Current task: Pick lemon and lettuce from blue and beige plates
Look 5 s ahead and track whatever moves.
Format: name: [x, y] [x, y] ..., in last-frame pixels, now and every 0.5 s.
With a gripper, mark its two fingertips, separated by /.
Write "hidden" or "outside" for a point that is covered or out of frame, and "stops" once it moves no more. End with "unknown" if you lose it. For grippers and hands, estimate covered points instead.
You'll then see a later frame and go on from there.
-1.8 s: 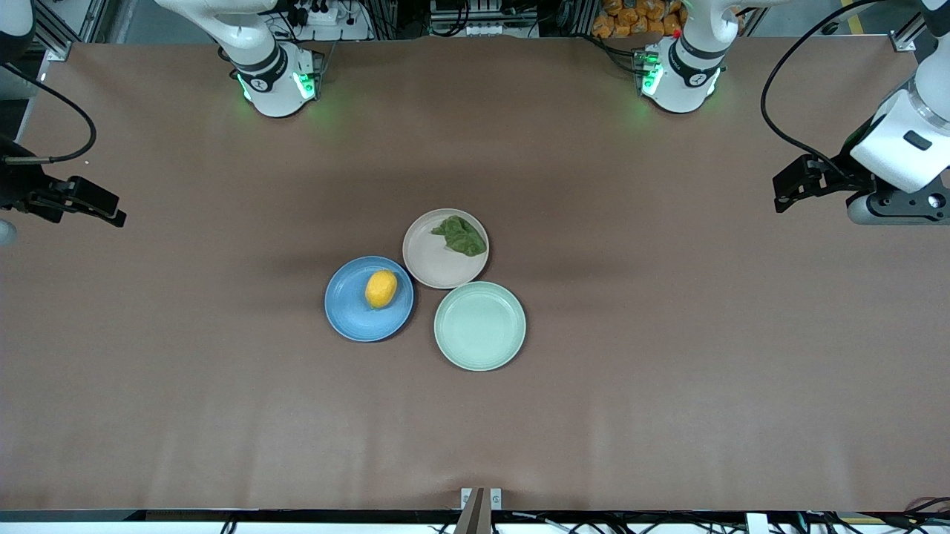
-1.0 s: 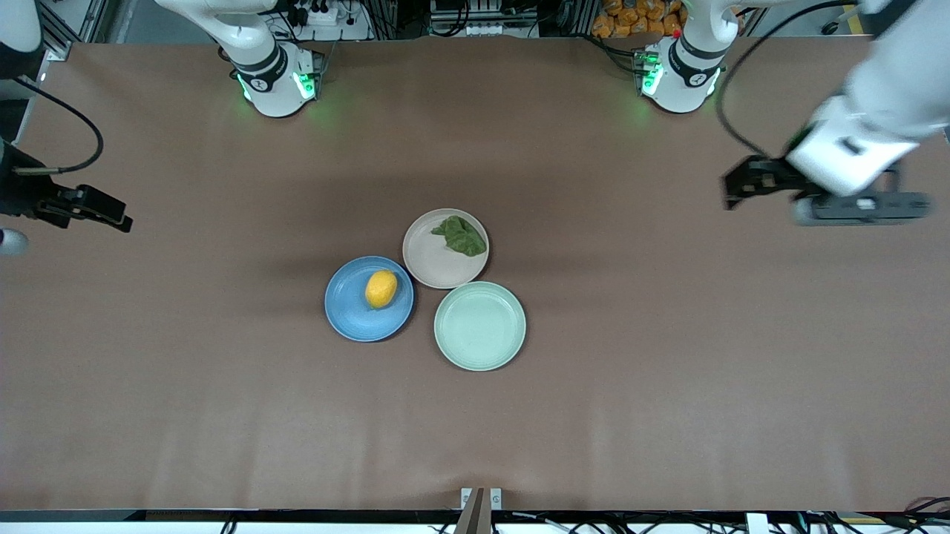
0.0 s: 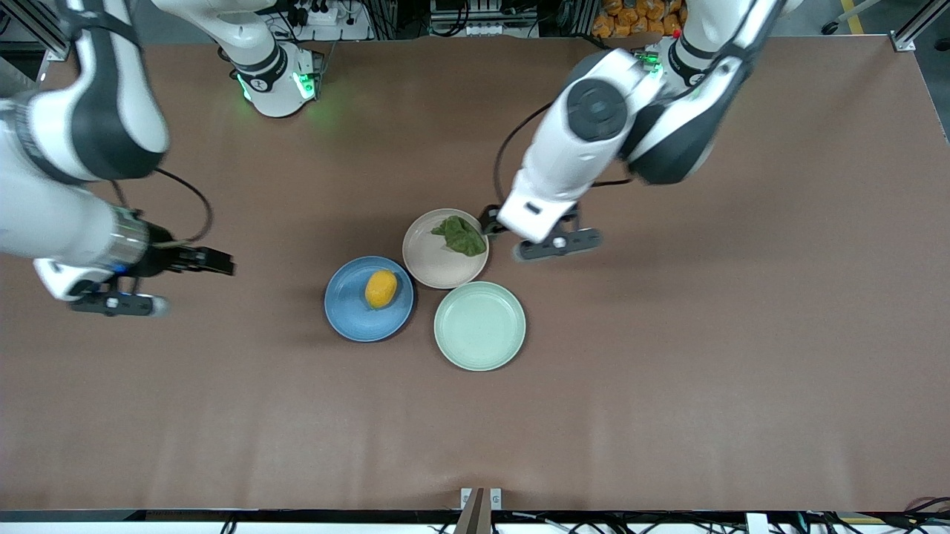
yellow lemon: [382, 288] [382, 288] [382, 288] [382, 288] [381, 288] [379, 288] [377, 287] [311, 280] [248, 276] [236, 274] [236, 274]
robot's left gripper: [492, 237]/[539, 228] [448, 240]/[488, 226] [435, 237]/[468, 219] [441, 237]/[474, 219] [441, 233]/[474, 217] [444, 236]/[477, 221] [444, 242]/[476, 226] [441, 244]/[474, 228] [444, 245]/[474, 230] [449, 244]/[469, 234] [458, 239]/[460, 238]
robot's right gripper: [187, 267]/[234, 270] [265, 269]/[307, 282] [331, 284]/[371, 295] [355, 293]/[394, 301] [357, 285]/[394, 294] [360, 287]/[393, 295] [366, 289]/[389, 294] [299, 281]/[325, 285] [234, 279]/[258, 283] [222, 275]/[246, 280] [220, 274]/[250, 280]

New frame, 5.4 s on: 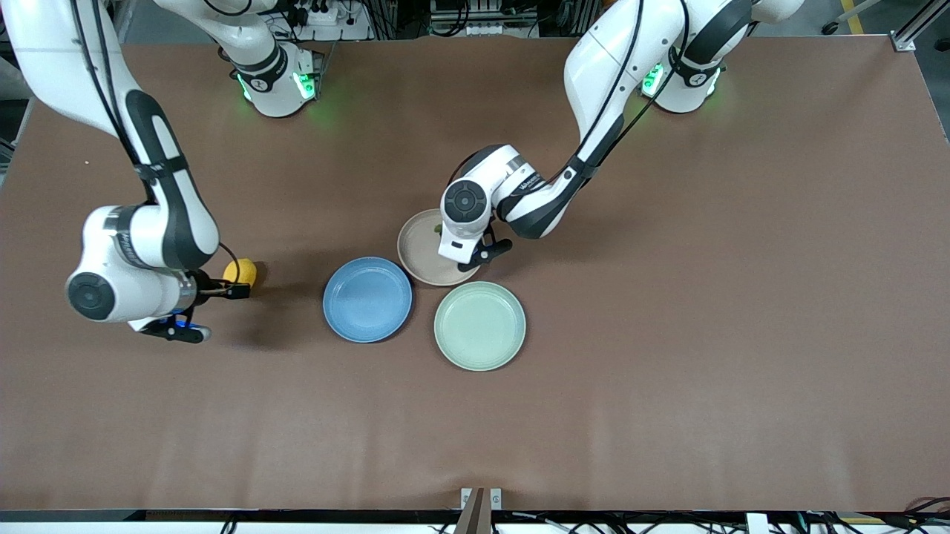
green lettuce leaf: hidden hidden hidden [565, 272] [655, 295] [681, 311] stops
robot's left gripper: [466, 233]/[467, 232] [470, 228]/[471, 227] [469, 240]/[470, 240] [578, 281]/[580, 280] [685, 308]/[687, 308] [681, 313]/[698, 313] [696, 321]/[744, 322] [740, 274]/[802, 275] [755, 244]/[822, 243] [780, 220]/[845, 217] [787, 213]/[853, 211]
robot's right gripper: [207, 280]/[246, 287] [164, 280]/[210, 286] [101, 219]/[155, 226] [85, 202]/[142, 209] [89, 201]/[146, 208] [86, 204]/[143, 210] [83, 204]/[140, 210] stops

